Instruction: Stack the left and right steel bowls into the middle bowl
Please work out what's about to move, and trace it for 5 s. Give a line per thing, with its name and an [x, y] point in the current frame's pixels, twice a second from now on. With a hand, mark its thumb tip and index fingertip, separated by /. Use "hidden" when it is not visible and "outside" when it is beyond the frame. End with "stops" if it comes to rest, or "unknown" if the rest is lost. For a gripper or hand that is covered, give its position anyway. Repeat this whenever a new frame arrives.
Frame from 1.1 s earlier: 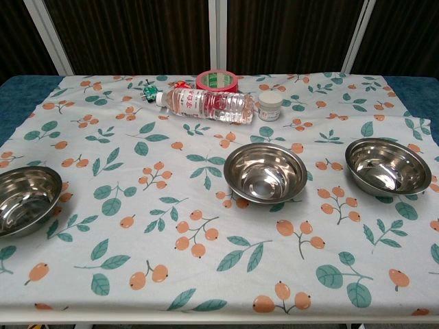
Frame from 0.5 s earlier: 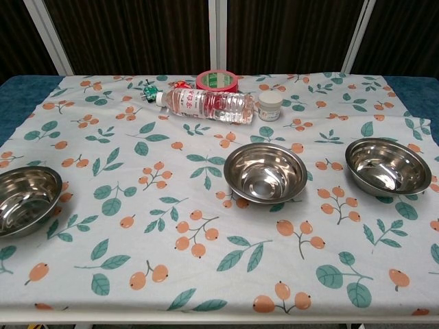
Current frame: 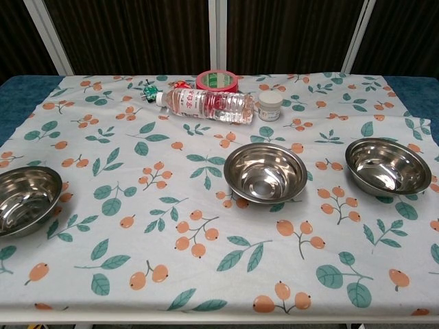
steel bowl: [387, 168] [387, 168] [387, 168] [391, 166] [379, 146] [342, 132] [289, 151] [271, 166] [268, 173] stops
left robot hand: outside outside outside outside outside outside outside outside outside [0, 236]/[11, 196] [0, 245]/[21, 205]
right robot hand: outside [416, 204]/[396, 176] [401, 199]/[393, 187] [397, 192]/[392, 185] [392, 164]/[388, 152] [359, 149]/[354, 137] [308, 169]/[300, 158] [321, 186]/[284, 143] outside outside outside

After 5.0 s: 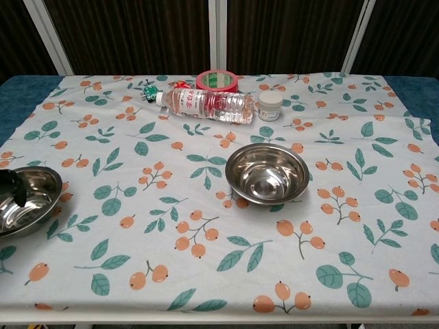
steel bowl: [18, 202] [18, 202] [18, 202] [22, 193] [27, 180] [121, 128] [233, 140] [259, 149] [272, 165] [266, 173] [266, 173]
left robot hand: [0, 245]/[21, 205] [0, 247]/[1, 217] [0, 243]/[0, 229] [5, 232]/[1, 221] [14, 216]/[3, 211] [107, 165]/[97, 158] [212, 177]/[209, 168] [235, 178]/[238, 168] [238, 177]/[253, 163] [166, 158]/[206, 119] [43, 150]/[70, 71]

